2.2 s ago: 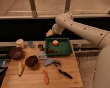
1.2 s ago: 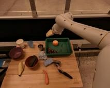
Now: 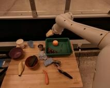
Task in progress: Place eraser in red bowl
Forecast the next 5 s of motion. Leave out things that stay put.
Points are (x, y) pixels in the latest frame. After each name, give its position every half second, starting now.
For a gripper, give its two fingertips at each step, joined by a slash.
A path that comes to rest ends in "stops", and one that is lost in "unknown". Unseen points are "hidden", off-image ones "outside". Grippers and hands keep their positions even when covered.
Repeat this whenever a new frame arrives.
robot's right gripper: (47, 36)/(58, 34) (47, 37)/(57, 34) (38, 39)/(47, 34) (36, 44)/(43, 37) (39, 48)/(45, 40) (36, 48)/(42, 40) (31, 55)/(35, 47) (30, 57)/(34, 49) (32, 60)/(37, 53) (32, 61)/(38, 54) (32, 62)/(37, 56)

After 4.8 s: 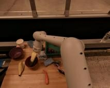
black eraser: (33, 61) (33, 61) (33, 61) (32, 63) (31, 63) (32, 61) (32, 57) (32, 51) (33, 50) (33, 53) (31, 58)
red bowl: (31, 62) (31, 62) (31, 62) (30, 64) (30, 65) stops
robot's right gripper: (32, 62)/(37, 55) (31, 63)/(36, 56) (30, 63)/(35, 56) (31, 62)/(34, 58) (32, 60)/(33, 59) (32, 58)/(33, 57) (33, 54)/(34, 53) (32, 48)/(33, 46) (34, 47)/(35, 45) (34, 50)/(35, 49) (32, 55)/(33, 54)

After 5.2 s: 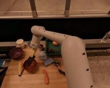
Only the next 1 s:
black eraser: (31, 60) (31, 62) (31, 63)
robot's right gripper: (31, 57)/(32, 56) (29, 61)/(32, 57) (28, 62)/(33, 56)

